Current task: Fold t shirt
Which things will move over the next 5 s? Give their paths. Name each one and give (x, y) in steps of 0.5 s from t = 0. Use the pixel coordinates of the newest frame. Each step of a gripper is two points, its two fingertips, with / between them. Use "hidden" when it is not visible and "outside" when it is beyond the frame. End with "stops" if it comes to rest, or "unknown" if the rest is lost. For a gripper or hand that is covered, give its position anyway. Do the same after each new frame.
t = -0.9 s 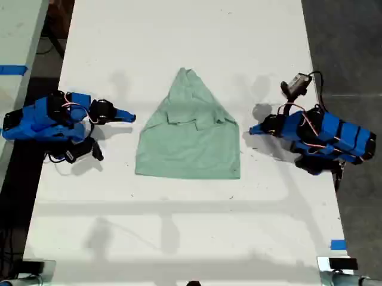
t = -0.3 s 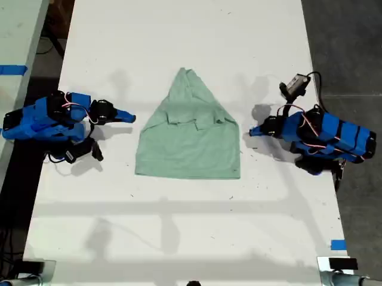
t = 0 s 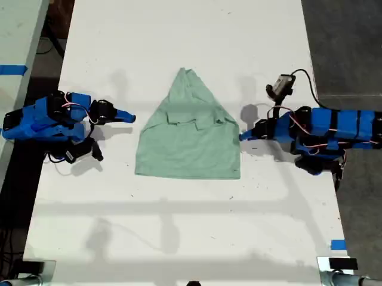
robot's right gripper: (246, 137)/(250, 138) (241, 144)/(247, 144) (232, 146)/(238, 145) (240, 137)/(241, 137) (201, 148)/(203, 148) (217, 144)/(226, 142) (248, 137)/(250, 137) stops

